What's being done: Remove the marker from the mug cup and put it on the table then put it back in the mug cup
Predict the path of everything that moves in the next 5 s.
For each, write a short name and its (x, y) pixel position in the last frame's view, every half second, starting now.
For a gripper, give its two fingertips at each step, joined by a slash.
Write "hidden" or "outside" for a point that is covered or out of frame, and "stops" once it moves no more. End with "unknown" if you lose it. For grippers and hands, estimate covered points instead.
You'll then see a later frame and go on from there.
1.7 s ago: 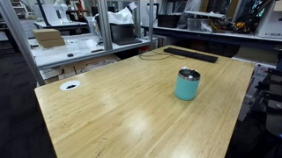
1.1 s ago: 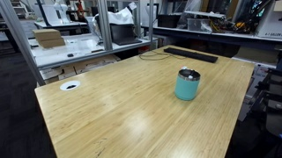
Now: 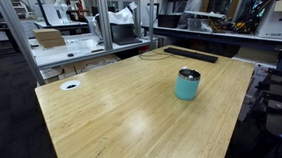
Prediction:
gripper: (216, 5)/(218, 2) (199, 17)/(205, 18) (192, 18)/(207, 19) (190, 20)/(207, 22) (186, 27)/(203, 28) (175, 39)/(194, 41) (175, 46)/(196, 47) (180, 57)/(202, 59) (186, 62)/(199, 63) (188, 65)/(201, 66) (186, 72)/(199, 73)

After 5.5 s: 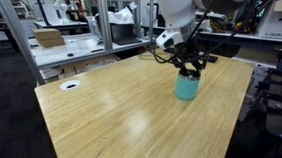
black and white marker: (189, 82) (192, 82) (193, 82) (191, 73) (194, 59) (196, 51) (180, 62) (174, 70) (170, 76) (167, 79) (166, 80)
teal mug with steel rim: (187, 85) (191, 85) (194, 85) (192, 84) stops
gripper: (186, 74)/(198, 75) (191, 75)/(201, 76) (193, 75)/(197, 76) (189, 66)/(193, 66) (191, 46)/(195, 46) (199, 45)/(202, 45) (184, 56)/(187, 57) (178, 64)/(180, 65) (173, 70)/(176, 72) (169, 72)/(173, 74) (167, 69)/(178, 72)

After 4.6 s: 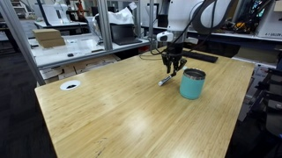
gripper: (169, 73)/(174, 75) (167, 66)/(180, 70) (164, 58)/(179, 62) (161, 66)/(175, 69) (157, 75)/(172, 79) (157, 75)/(171, 80) (156, 76)/(171, 80) (154, 78)/(167, 83) (155, 81)/(168, 86) (155, 81)/(161, 84) (155, 82)/(157, 84)

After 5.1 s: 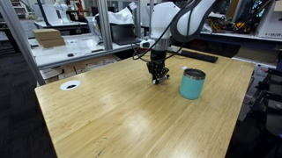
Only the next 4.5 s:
black and white marker: (161, 79) (161, 71) (158, 60) (162, 62) (170, 66) (170, 61) (178, 67) (186, 73) (191, 79) (191, 82)
gripper: (154, 82)/(157, 83) (153, 74)/(156, 75) (149, 62)/(151, 64) (152, 64)/(154, 66) (159, 65)/(161, 67) (159, 60)/(160, 62) (167, 66)/(169, 68) (175, 69)/(178, 72) (174, 62)/(181, 68) (176, 62)/(182, 68)

